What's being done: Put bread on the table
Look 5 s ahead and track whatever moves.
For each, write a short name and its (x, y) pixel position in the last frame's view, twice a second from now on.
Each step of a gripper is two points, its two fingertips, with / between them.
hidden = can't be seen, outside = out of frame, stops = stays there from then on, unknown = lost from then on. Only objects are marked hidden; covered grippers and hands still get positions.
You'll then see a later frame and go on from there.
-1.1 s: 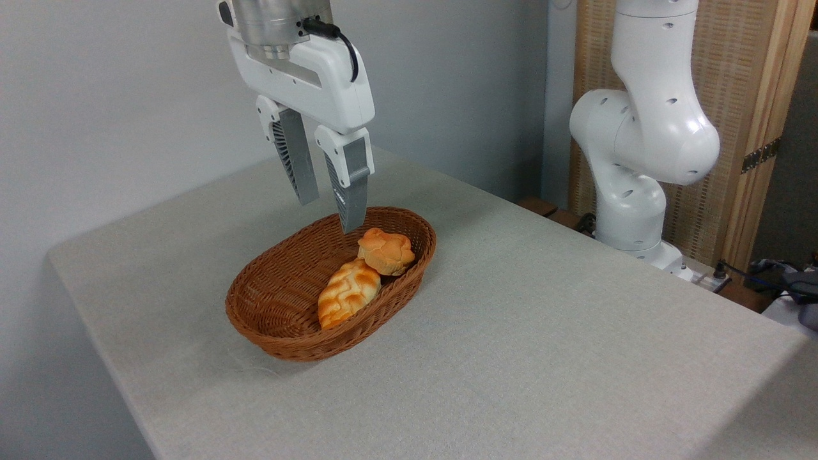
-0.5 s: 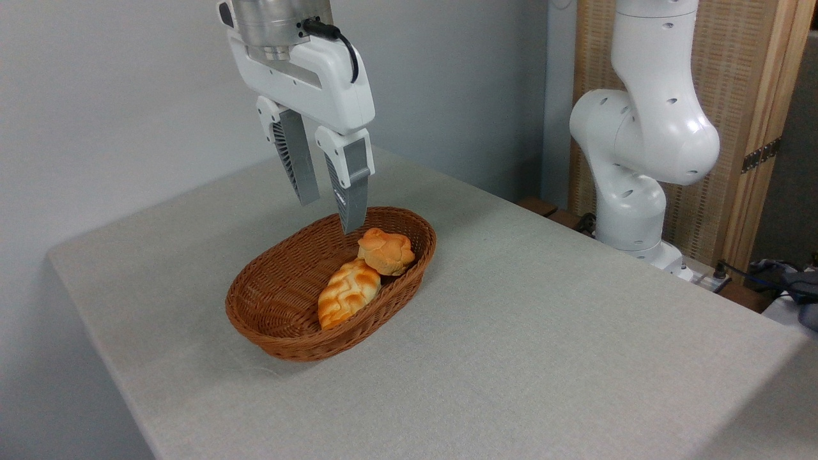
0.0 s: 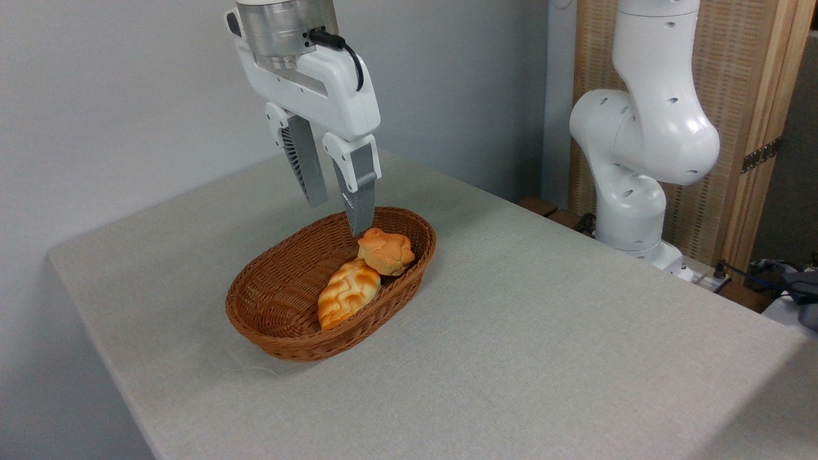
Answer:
long braided bread: (349, 294) (349, 294) (348, 294) (347, 296) (344, 297) (341, 296) (340, 295) (335, 294) (323, 283) (341, 315) (361, 369)
round golden bun: (385, 250) (385, 250) (385, 250) (385, 250) (384, 250) (383, 248) (383, 248) (382, 248) (374, 259) (368, 267) hidden
robot gripper: (318, 206)/(360, 235) (331, 226)/(363, 253) (342, 252)/(368, 279) (348, 277)/(372, 304) (342, 280)/(364, 307) (339, 279)/(359, 302) (341, 282)/(357, 299) (336, 277)/(350, 295) (324, 264)/(341, 282) (338, 291)/(363, 312) (342, 310)/(376, 334)

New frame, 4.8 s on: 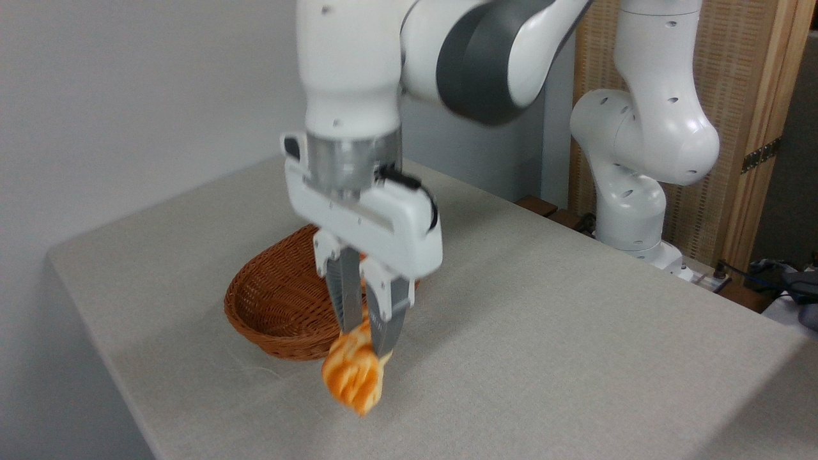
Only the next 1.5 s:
long braided bread: (358, 362) (366, 381) (373, 400) (380, 415)
robot gripper: (350, 331)/(383, 355) (330, 279)/(366, 303) (309, 228)/(348, 251) (293, 187)/(334, 210)

